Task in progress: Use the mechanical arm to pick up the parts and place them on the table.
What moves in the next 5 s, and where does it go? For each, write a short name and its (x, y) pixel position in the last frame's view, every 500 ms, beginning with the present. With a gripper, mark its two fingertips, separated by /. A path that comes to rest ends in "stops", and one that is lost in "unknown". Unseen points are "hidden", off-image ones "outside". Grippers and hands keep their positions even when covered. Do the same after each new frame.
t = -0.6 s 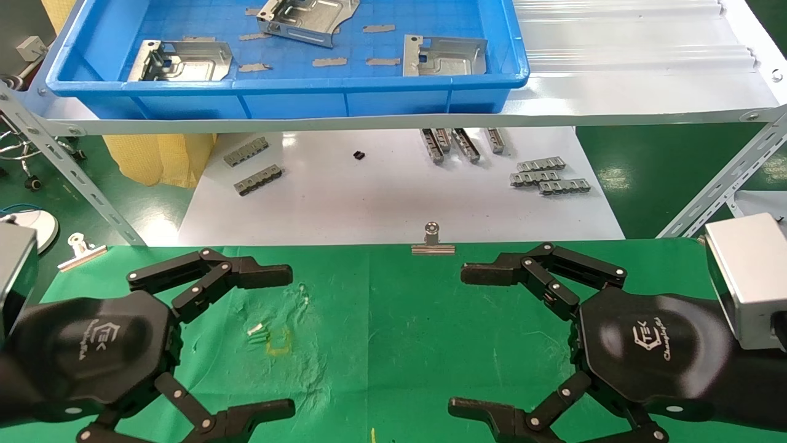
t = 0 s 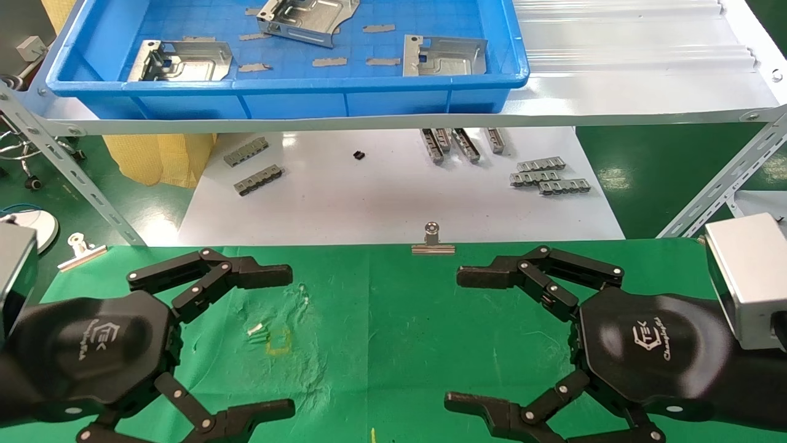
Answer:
stamped metal bracket plate: (309, 11) (309, 11) (309, 11) (309, 11) (309, 11) (309, 11) (309, 11) (319, 13) (354, 7) (275, 246) (263, 326)
robot's left gripper: (295, 384)/(291, 276) (295, 384)/(291, 276) (303, 281)/(287, 194) outside outside outside outside outside outside (276, 189)/(274, 179) (264, 296)/(264, 287)
robot's right gripper: (500, 385)/(499, 286) (490, 368)/(490, 297) (481, 343)/(482, 316) (480, 332)/(480, 326) (480, 332)/(480, 327) (480, 333)/(480, 325) (482, 348)/(483, 312) (492, 372)/(492, 294) (501, 387)/(500, 285) stops

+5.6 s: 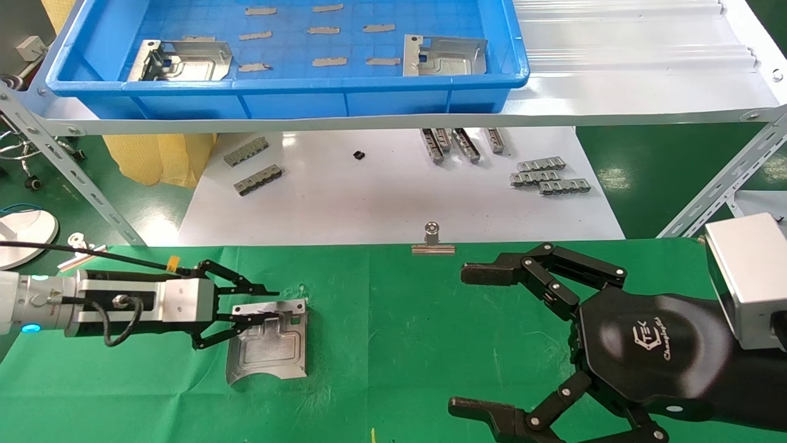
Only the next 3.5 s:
robot's left gripper: (276, 302)/(276, 291) (281, 294)/(277, 266) (280, 299)/(271, 250) (284, 293)/(270, 233) (287, 295)/(272, 228) (291, 322)/(279, 240) (296, 386)/(291, 277) (296, 390)/(292, 279)

